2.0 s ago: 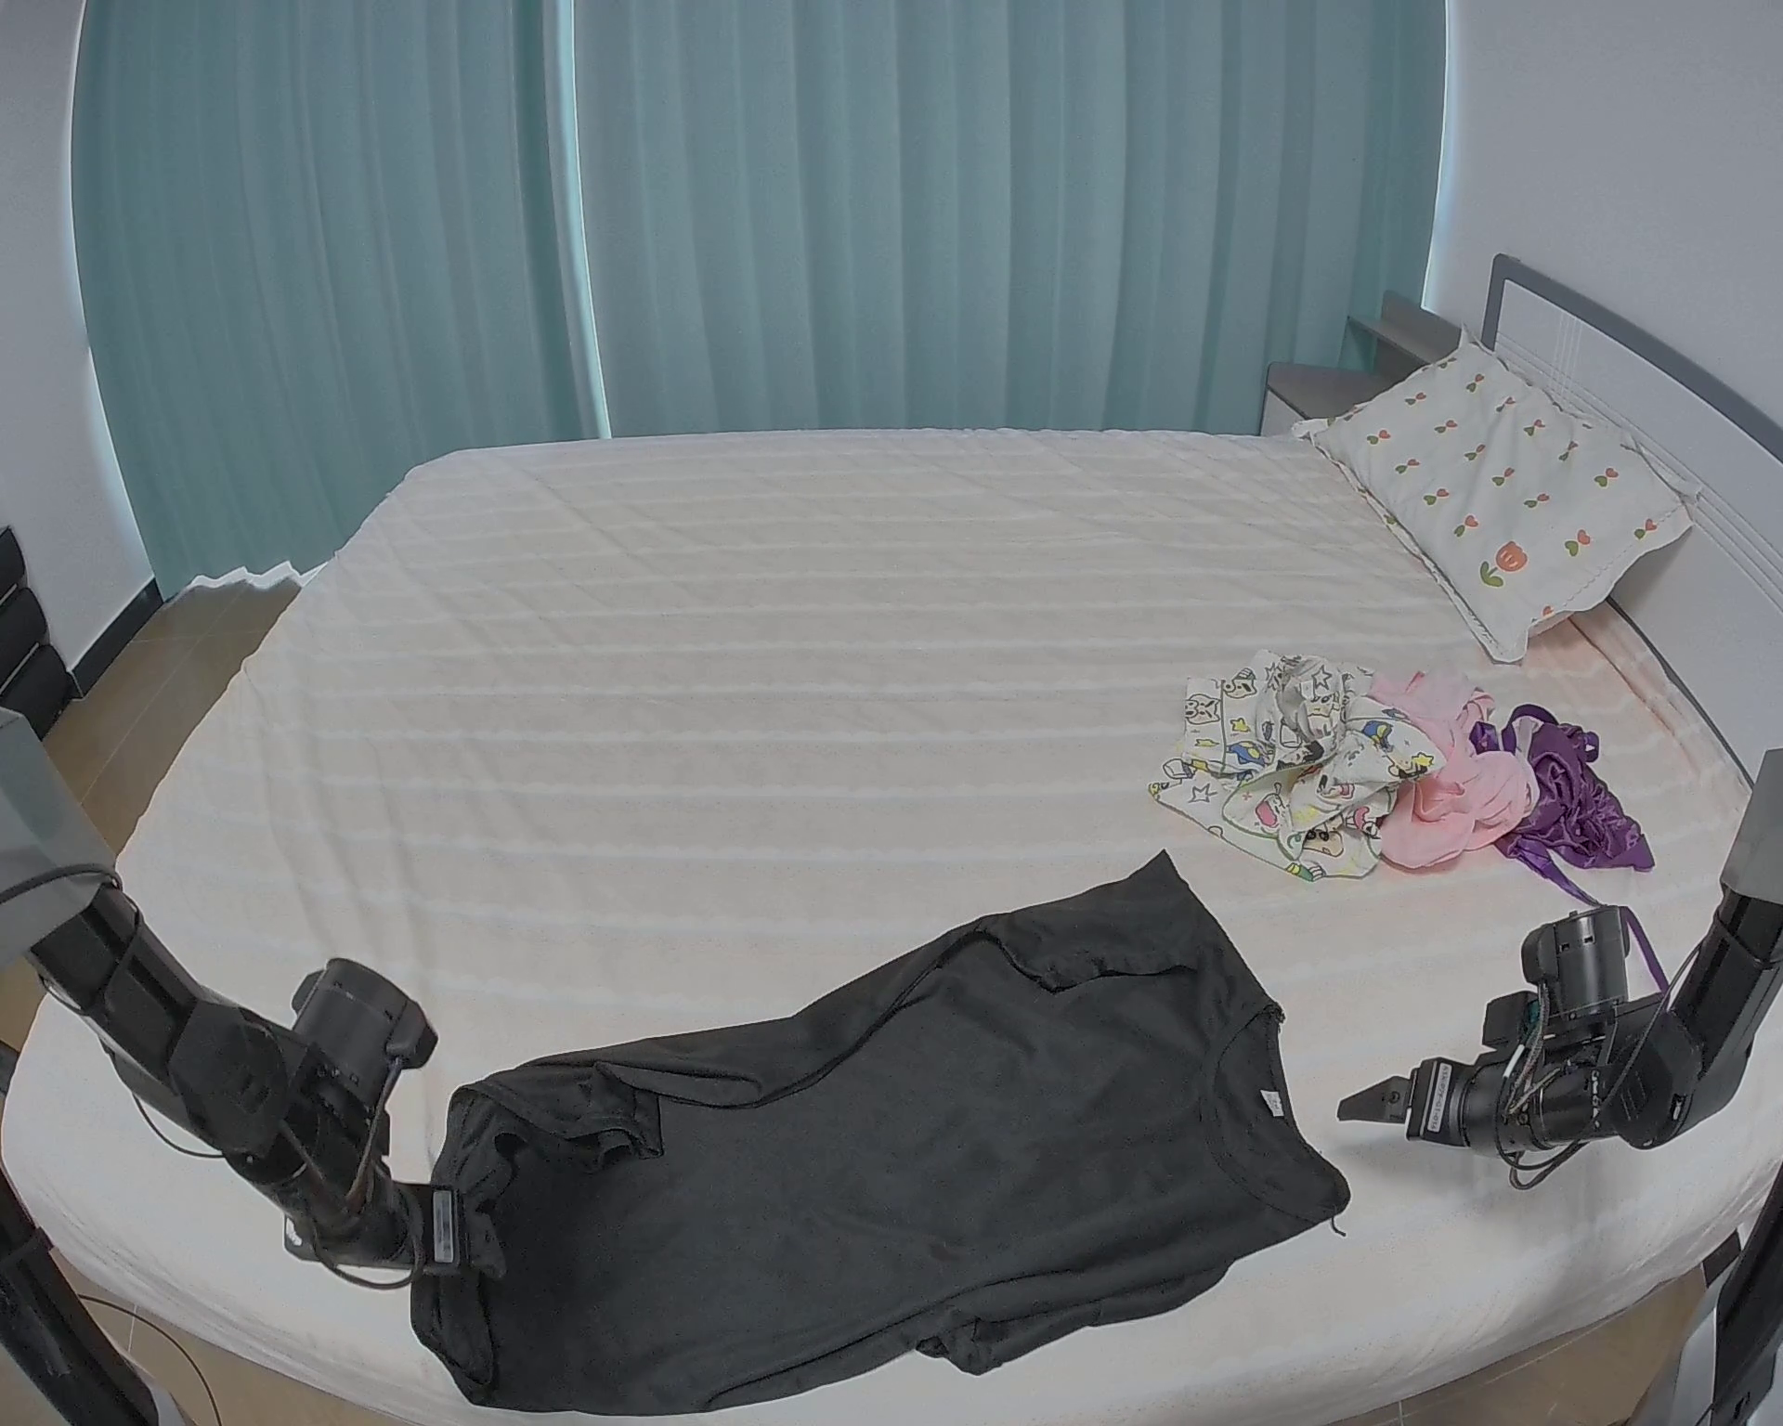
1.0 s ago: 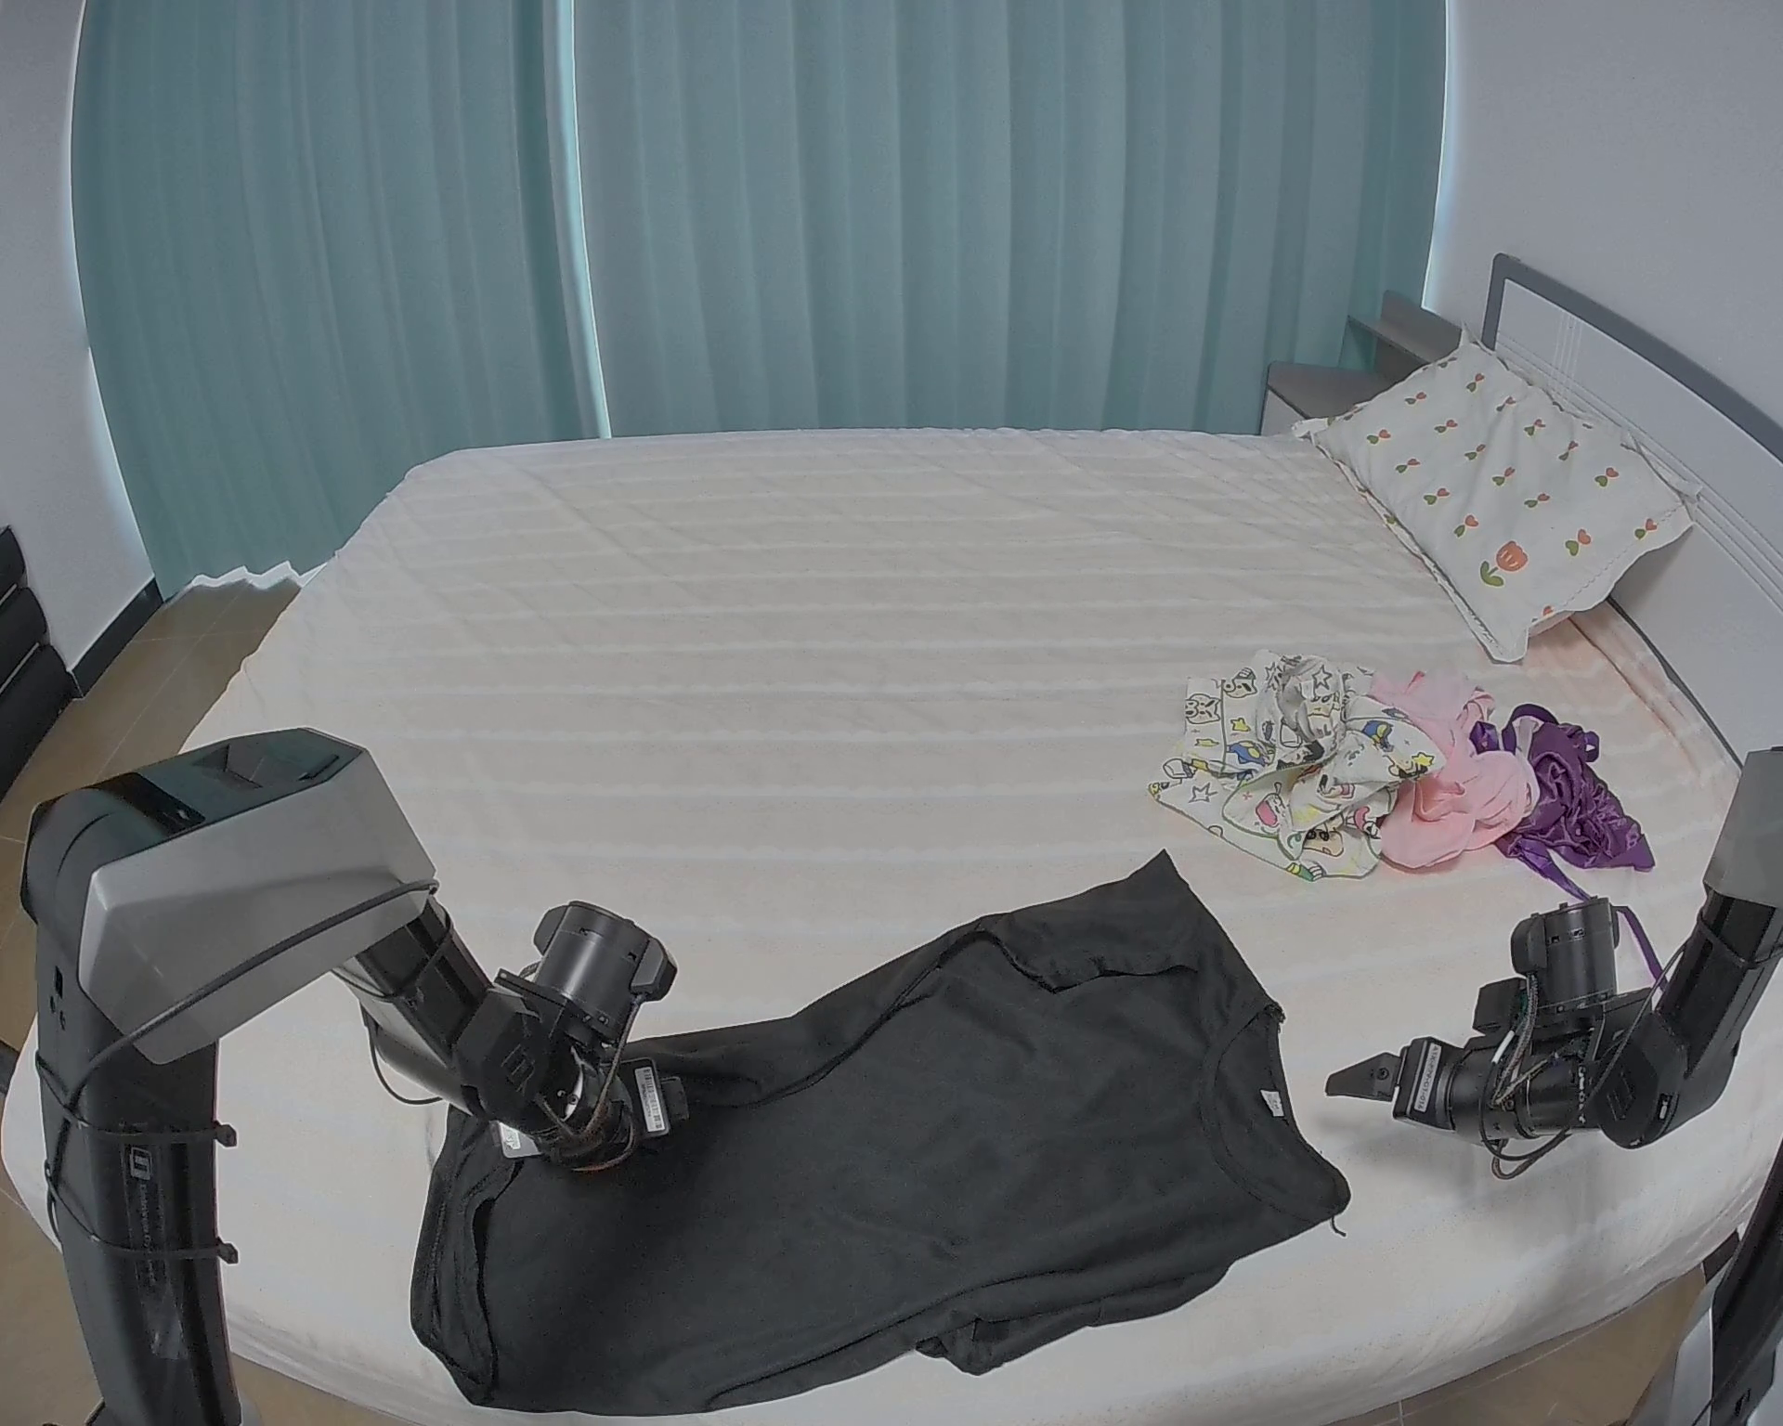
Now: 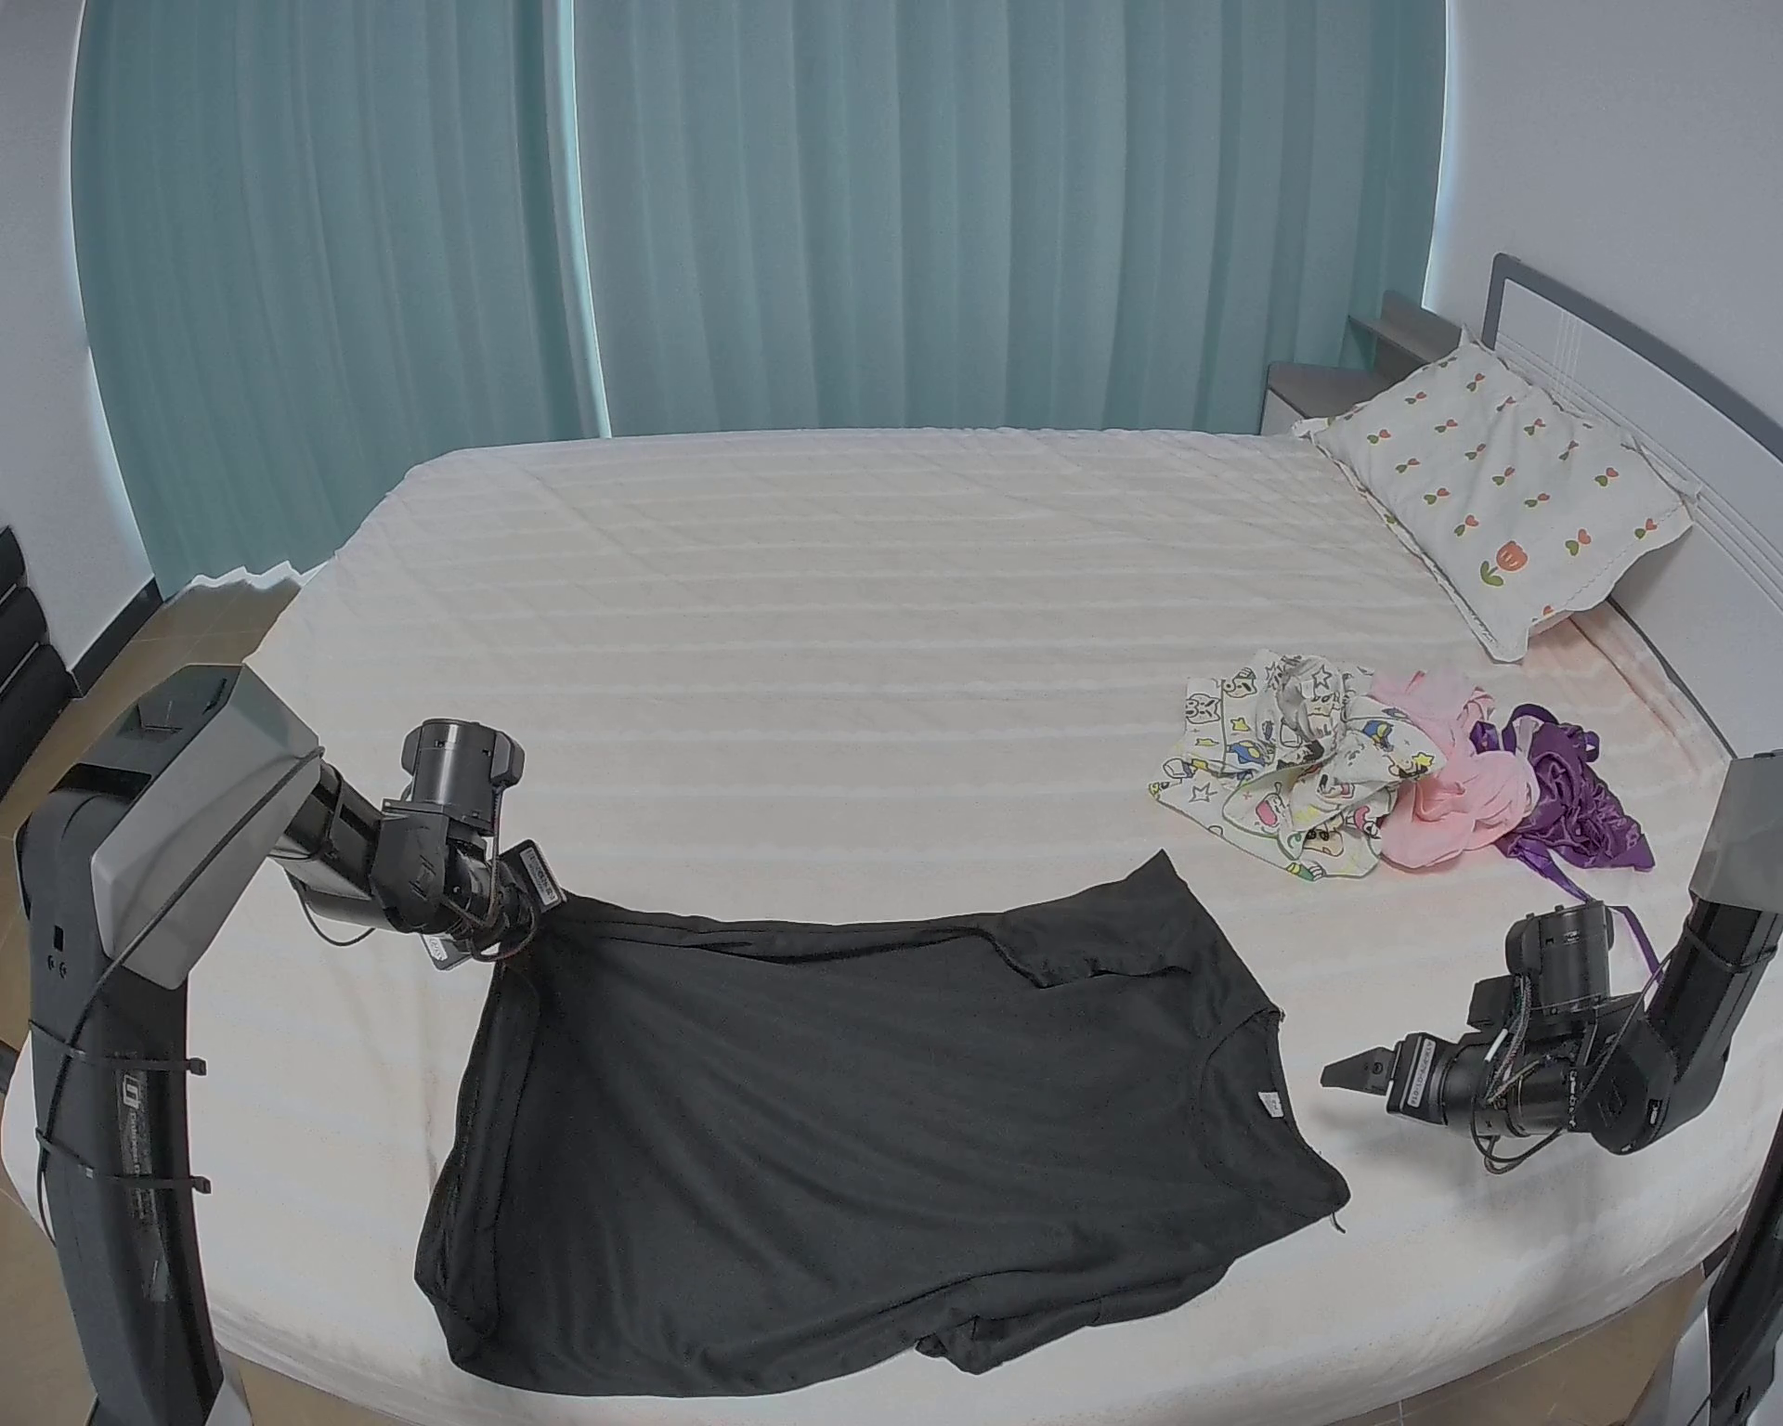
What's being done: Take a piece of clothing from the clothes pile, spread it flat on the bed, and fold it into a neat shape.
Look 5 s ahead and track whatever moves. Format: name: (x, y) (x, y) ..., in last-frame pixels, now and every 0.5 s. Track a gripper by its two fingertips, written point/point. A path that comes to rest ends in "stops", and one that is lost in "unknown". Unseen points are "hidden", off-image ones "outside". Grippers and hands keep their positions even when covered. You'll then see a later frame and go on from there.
black t-shirt: (850, 1131) (850, 1132) (850, 1134) (850, 1157) (850, 1174) (853, 1171) (858, 1163) stops
robot's left gripper: (510, 917)/(517, 914) (451, 962)/(542, 907) (460, 1021)/(545, 944) (450, 1056)/(522, 965) (459, 1088)/(529, 994) (461, 1102)/(532, 1009) (462, 1108)/(534, 1016) (463, 1115)/(535, 1024) (465, 1127)/(538, 1037) stops
robot's right gripper: (1328, 1073)/(1418, 1104) (1305, 964)/(1374, 1033) (1191, 855)/(1254, 949) (1140, 877)/(1207, 969) (1118, 894)/(1187, 981) (1127, 921)/(1209, 995) (1150, 950)/(1157, 955) (1140, 793)/(1144, 799) (1120, 743)/(1175, 833) (1059, 833)/(1125, 918) (1015, 863)/(1090, 941)

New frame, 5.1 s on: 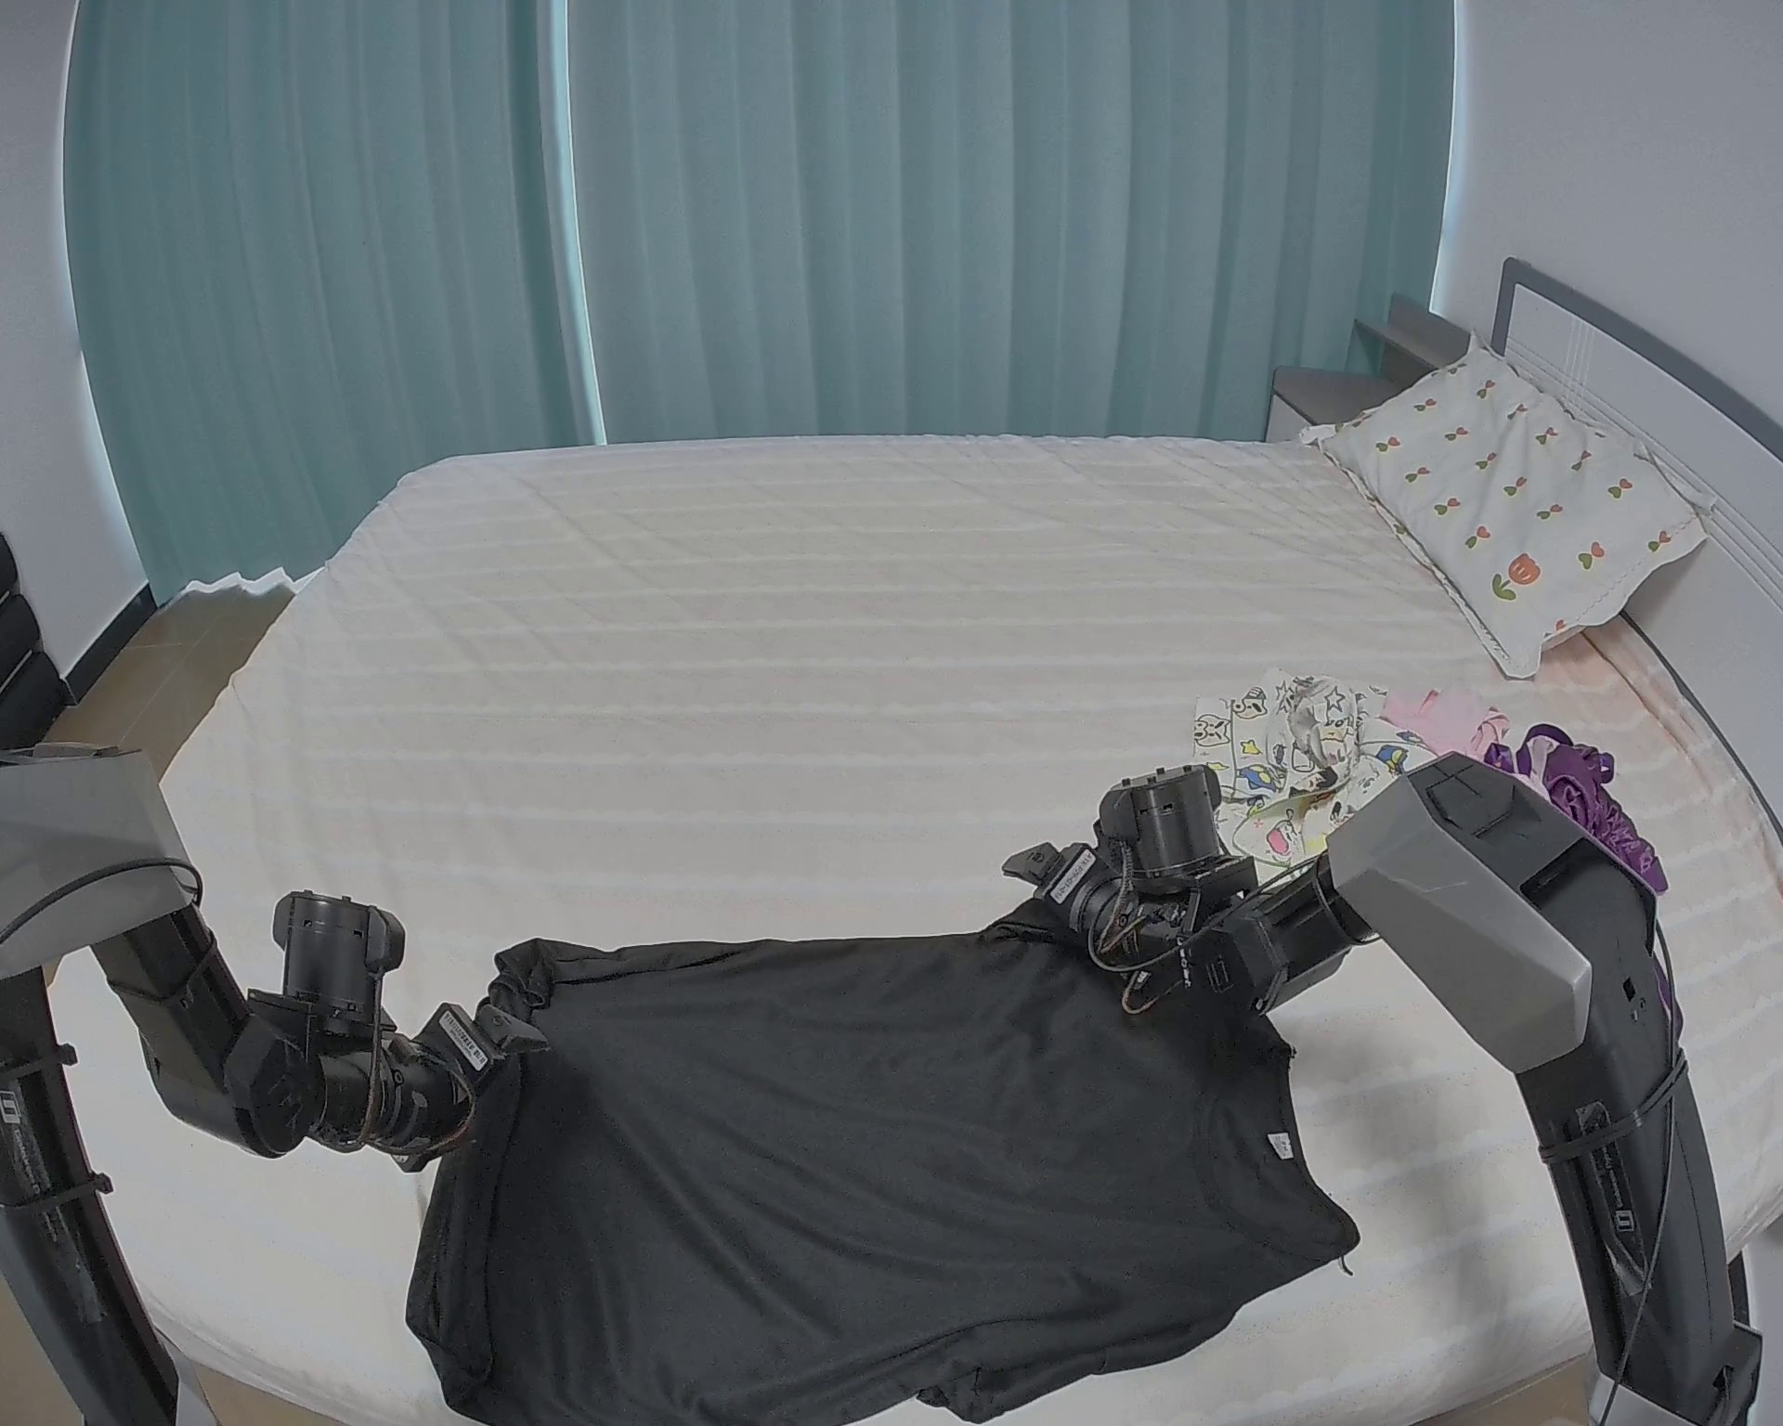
robot's left gripper: (467, 1133)/(540, 1043) (467, 1133)/(540, 1044) (467, 1133)/(540, 1044) (468, 1133)/(541, 1044) (450, 1086)/(522, 996) (454, 1001)/(533, 921) (493, 1010)/(564, 954) (487, 939)/(493, 935) (472, 937)/(490, 927) (435, 959)/(524, 910) (420, 1024)/(512, 970)
robot's right gripper: (1014, 864)/(1090, 941) (1004, 719)/(1056, 804) (1090, 795)/(1165, 851) (1142, 854)/(1222, 898) (1180, 887)/(1185, 889) (1213, 873)/(1218, 875) (1224, 874)/(1229, 877) (1226, 875)/(1230, 878) (1232, 879)/(1237, 882) (1222, 871)/(1253, 890) (1229, 910)/(1311, 957)

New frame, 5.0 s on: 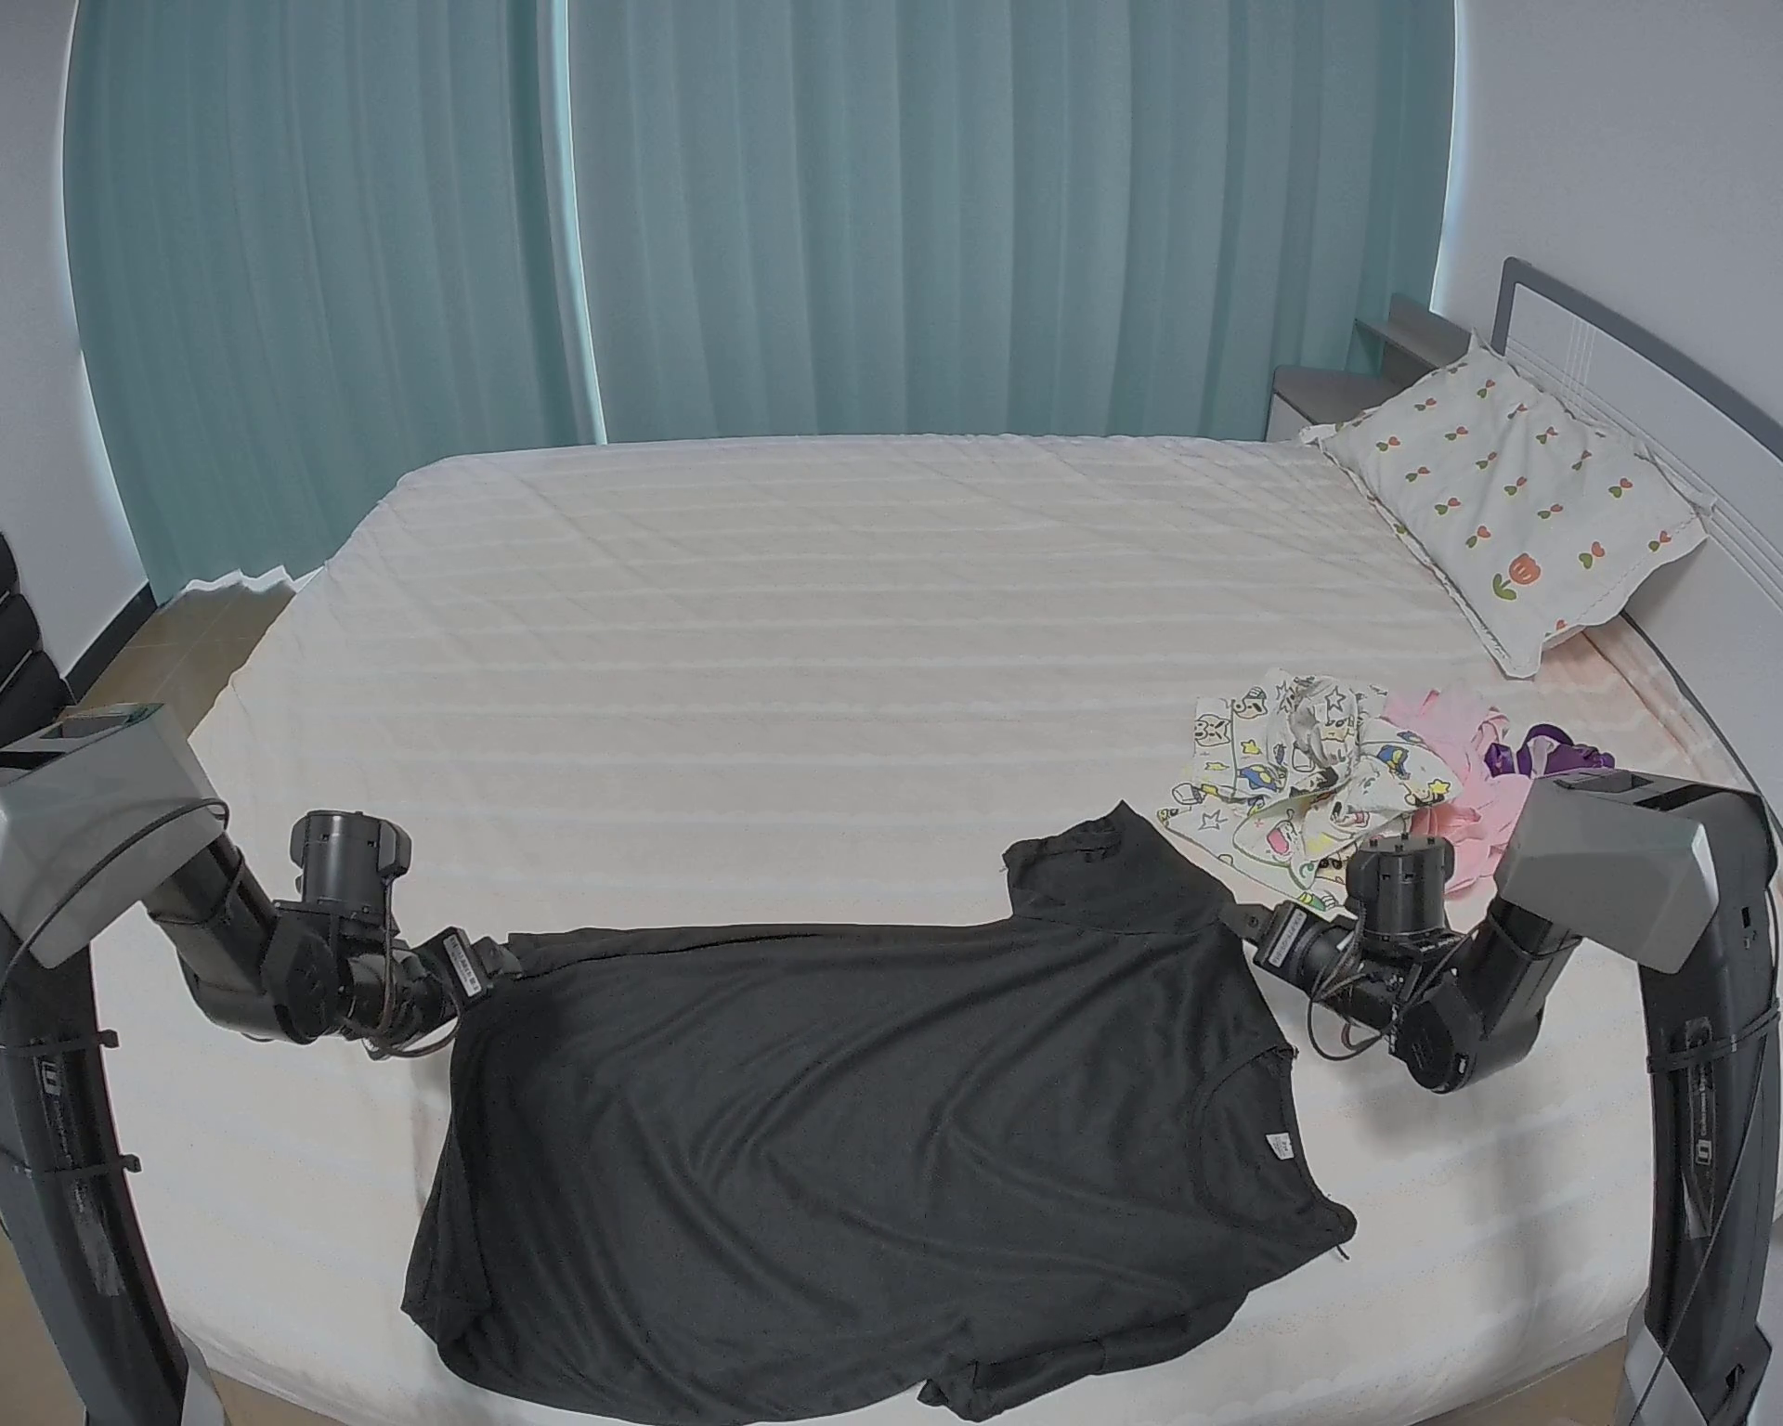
black t-shirt: (855, 1145) (861, 1081) (868, 1014) (869, 993) (864, 991) (850, 1003) (850, 1003) (844, 1003) (841, 1003) (834, 998) (827, 994)
robot's left gripper: (420, 1024)/(512, 970) (407, 1143)/(500, 1081) (415, 1173)/(512, 1117) (427, 1178)/(534, 1140) (332, 1220)/(447, 1207) (326, 1243)/(442, 1235) (343, 1238)/(452, 1216) (357, 1191)/(452, 1145) (372, 1173)/(458, 1115) (386, 1169)/(467, 1105) (398, 1174)/(479, 1111)
robot's right gripper: (1229, 910)/(1311, 957) (1289, 1026)/(1368, 1085) (1310, 1092)/(1380, 1158) (1304, 1098)/(1376, 1164) (1305, 1097)/(1377, 1163) (1302, 1096)/(1374, 1161) (1224, 1075)/(1301, 1134) (1176, 1065)/(1266, 1115) (1211, 1005)/(1217, 1009) (1209, 908)/(1214, 912) (1180, 867)/(1257, 936)

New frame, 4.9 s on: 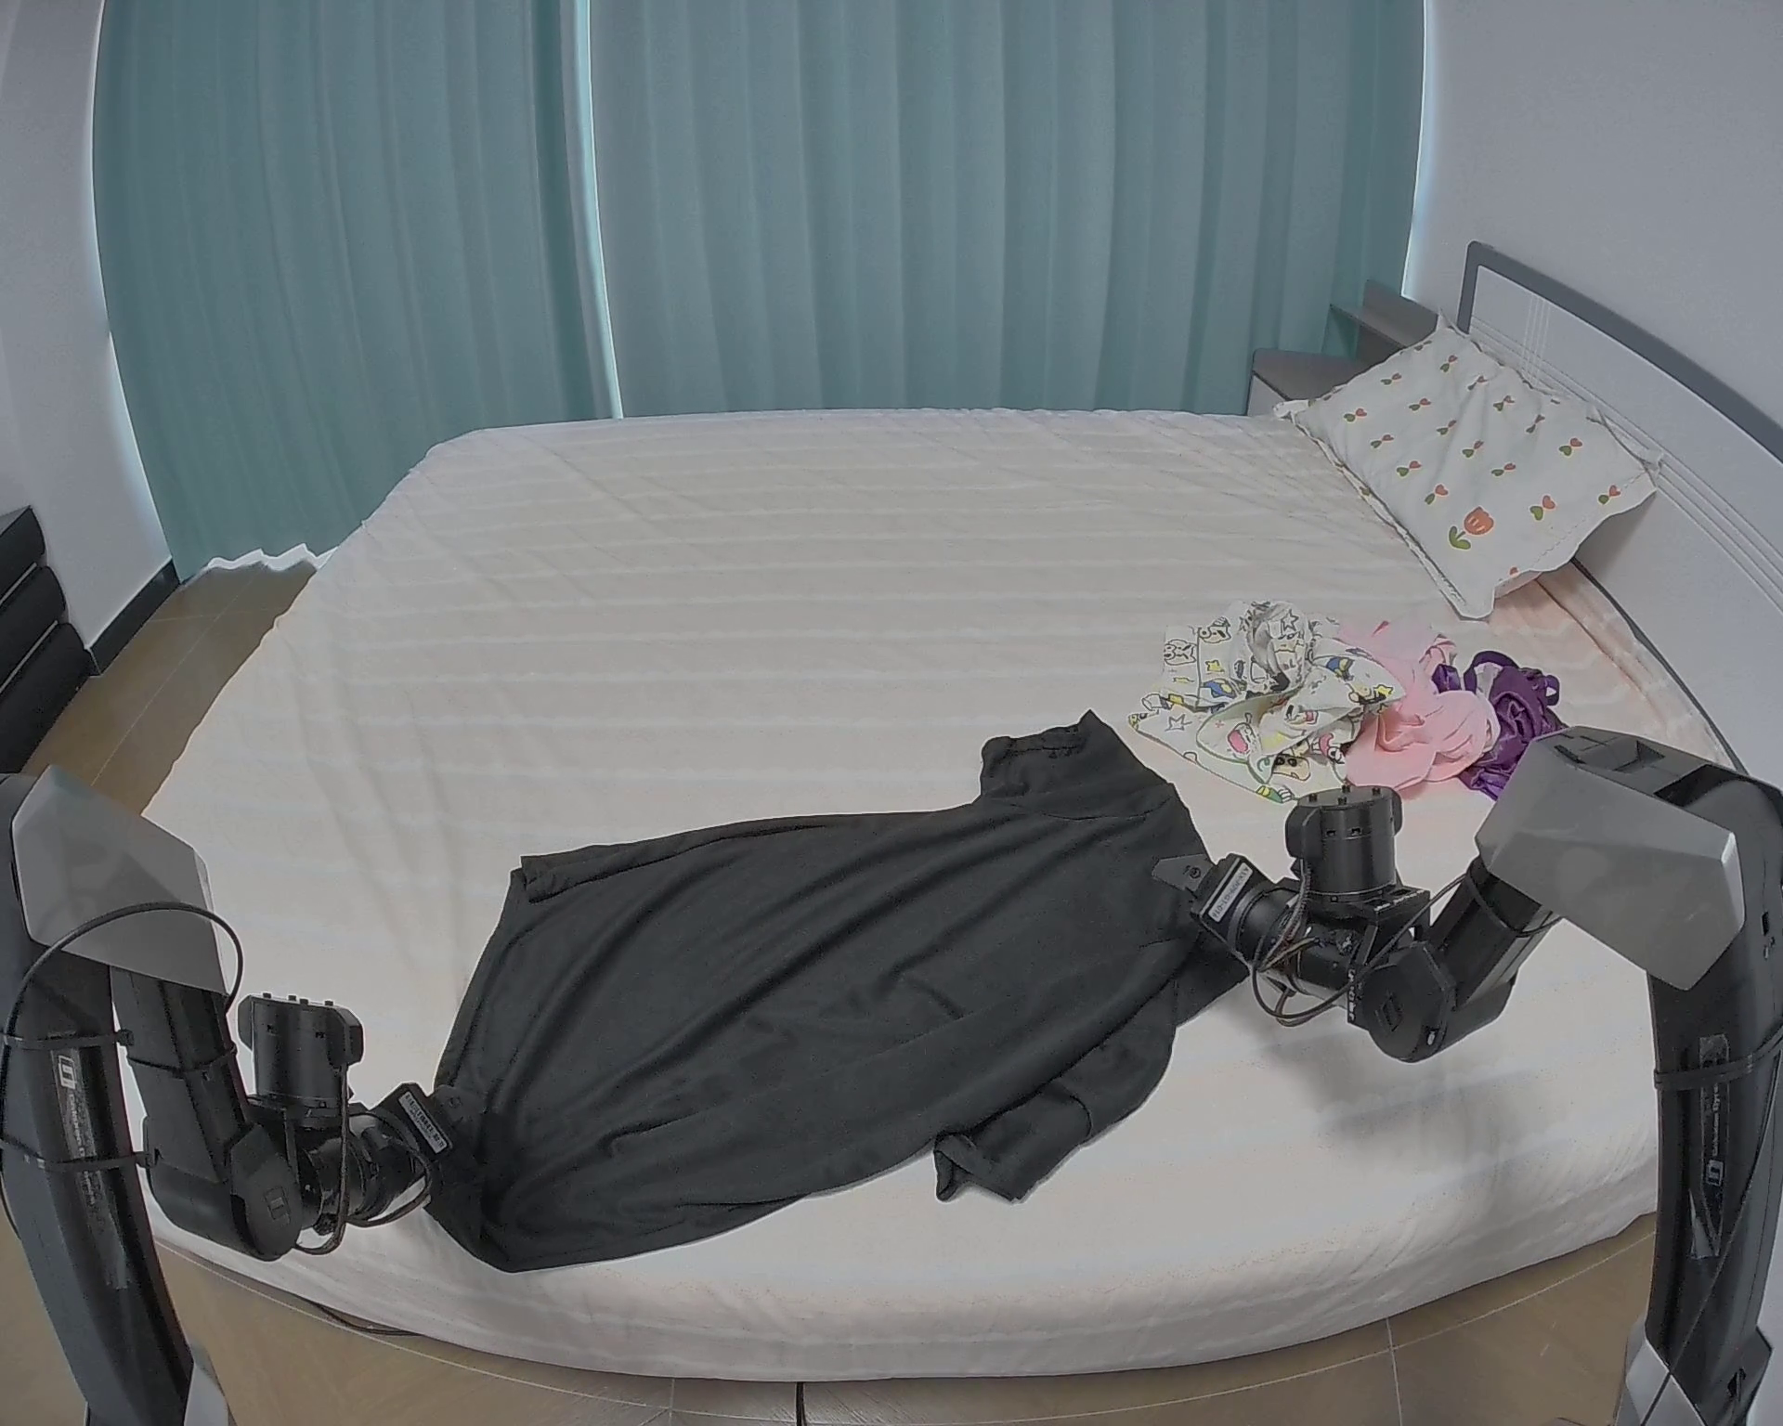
black t-shirt: (827, 994) (827, 994) (827, 994) (829, 995) (842, 1002) (885, 1025) (919, 1045) (918, 1047) (917, 1050) (903, 1057) (889, 1064)
robot's left gripper: (395, 1171)/(475, 1106) (403, 1177)/(486, 1115) (404, 1179)/(487, 1118) (405, 1179)/(488, 1117) (405, 1185)/(488, 1124) (415, 1214)/(504, 1158) (437, 1216)/(529, 1163) (493, 1191)/(604, 1158) (412, 1247)/(534, 1238) (316, 1274)/(437, 1281) (320, 1278)/(441, 1283)
robot's right gripper: (1167, 868)/(1242, 934) (1128, 984)/(1222, 1042) (1010, 1101)/(1125, 1136) (1022, 1141)/(1056, 1148) (1107, 1151)/(1115, 1152) (1270, 1252)/(1278, 1251) (1225, 1267)/(1350, 1254) (1218, 1194)/(1341, 1200) (1218, 1205)/(1340, 1209) (1221, 1215)/(1344, 1218) (1220, 1149)/(1337, 1167)

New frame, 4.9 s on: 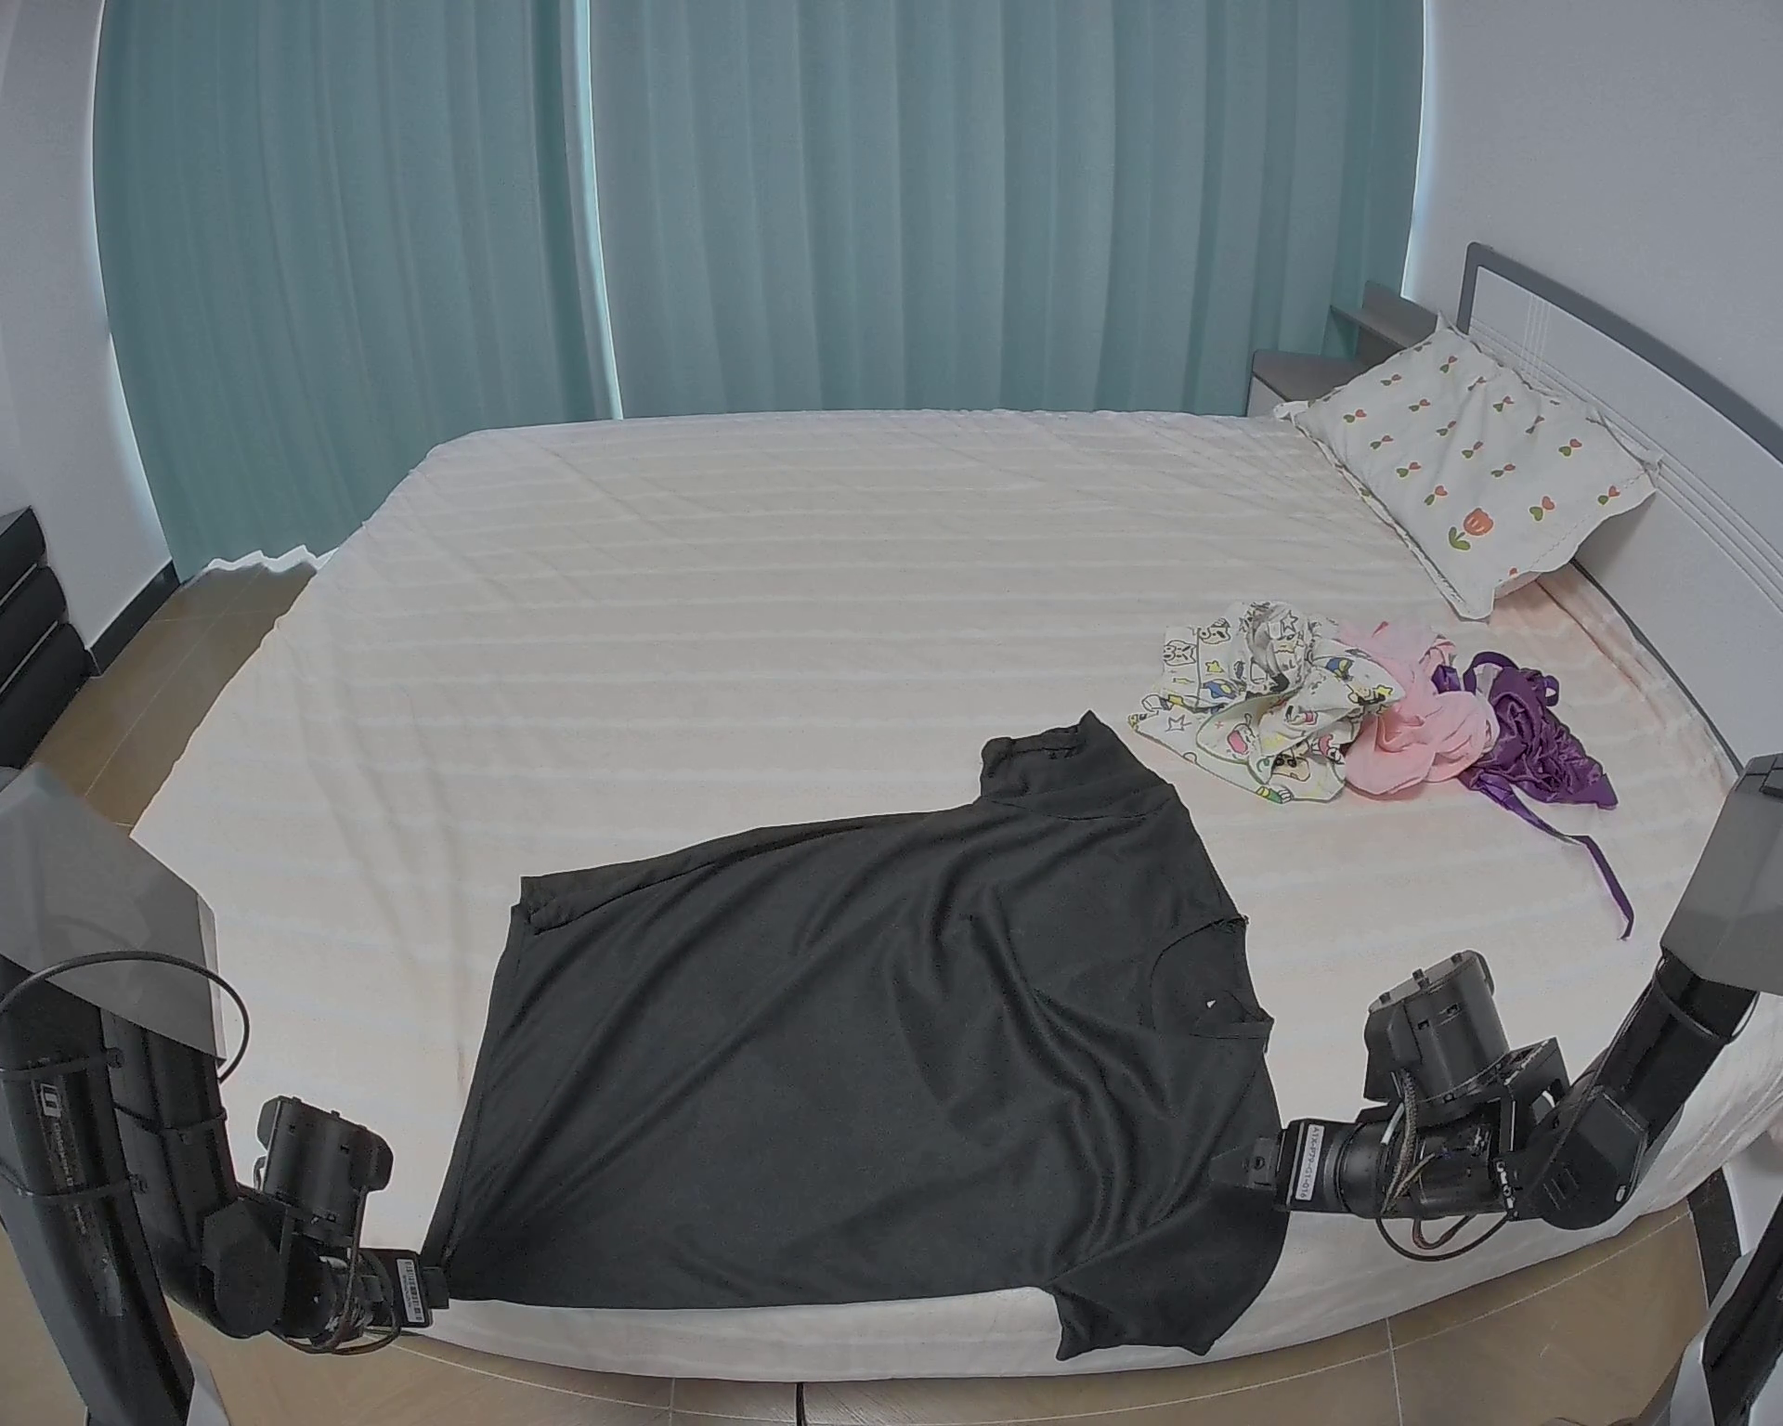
black t-shirt: (889, 1064) (889, 1064) (889, 1070) (889, 1117) (901, 1140) (953, 1146) stops
robot's left gripper: (308, 1279)/(431, 1288) (333, 1271)/(447, 1264) (358, 1144)/(452, 1092) (367, 1133)/(459, 1078) (376, 1141)/(470, 1088) (402, 1103)/(489, 1036) (518, 1006)/(604, 929) (585, 1012)/(679, 949) (582, 994)/(671, 934) (586, 900)/(591, 896) (567, 895)/(574, 890)
robot's right gripper: (1219, 1166)/(1338, 1178) (1222, 1111)/(1330, 1147) (1228, 1097)/(1326, 1150) (1238, 1093)/(1331, 1147) (1237, 1106)/(1330, 1159) stops

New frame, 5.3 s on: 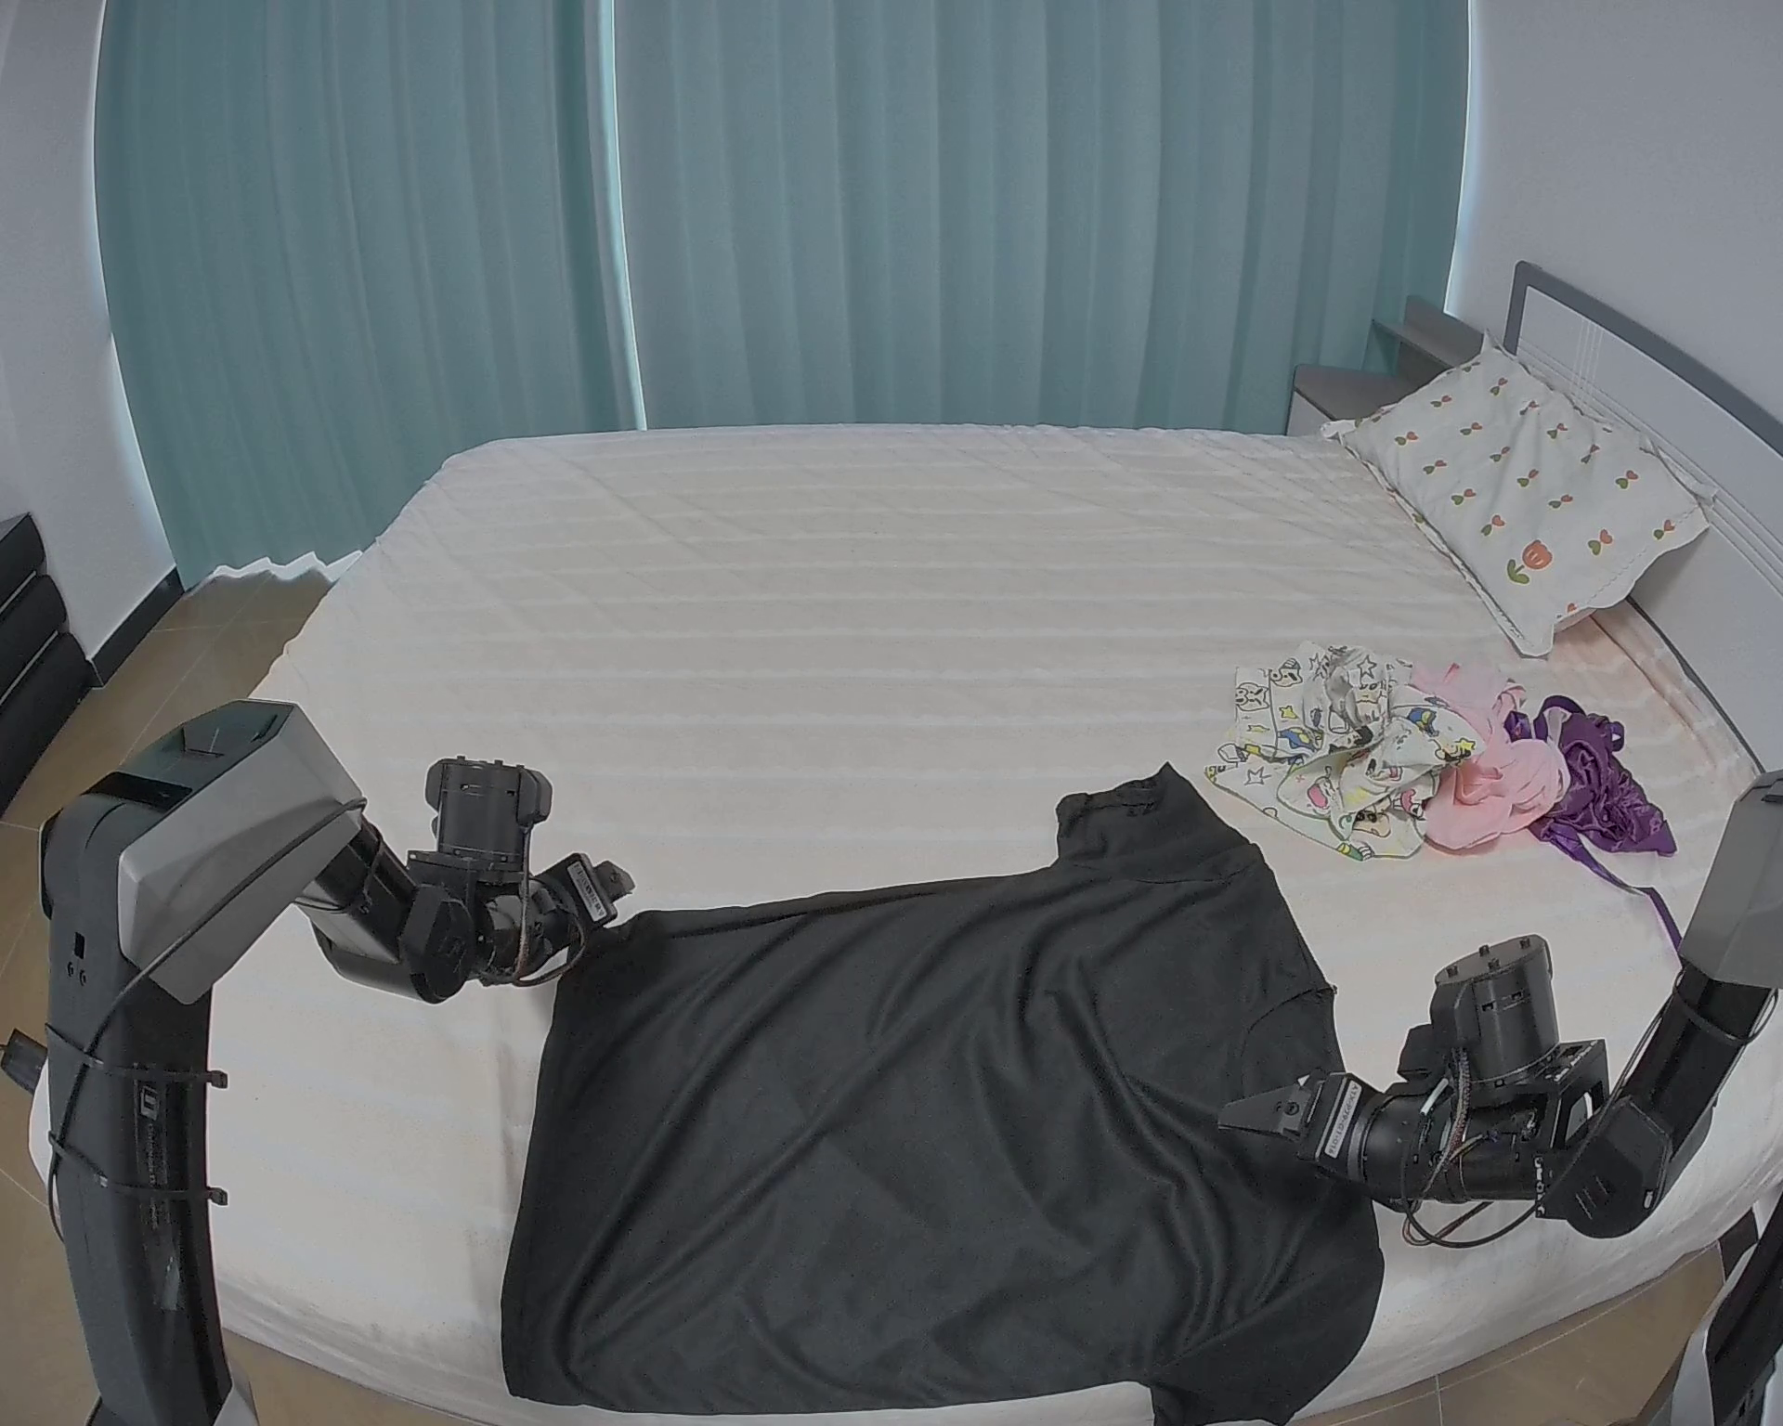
black t-shirt: (961, 1145) (961, 1145) (947, 1129) (940, 1116) (936, 1108) (933, 1106) (933, 1106) (936, 1033) (936, 1005) stops
robot's left gripper: (533, 939)/(622, 887) (554, 956)/(624, 919) (558, 898)/(563, 895) (539, 850)/(544, 847) (526, 838)/(531, 834) (480, 871)/(563, 816) (456, 962)/(544, 904) (453, 1124)/(546, 1063) (486, 1178)/(586, 1119) (529, 1183)/(567, 1162) (509, 1205)/(516, 1202)
robot's right gripper: (1228, 1113)/(1320, 1164) (1227, 1121)/(1320, 1171) (1228, 1119)/(1320, 1169) (1227, 1118)/(1319, 1169) (1226, 1114)/(1318, 1165) (1225, 1117)/(1317, 1167) (1229, 1115)/(1320, 1166) (1233, 1116)/(1325, 1167) (1236, 1118)/(1327, 1169) (1241, 1115)/(1333, 1166) (1276, 1096)/(1369, 1140)

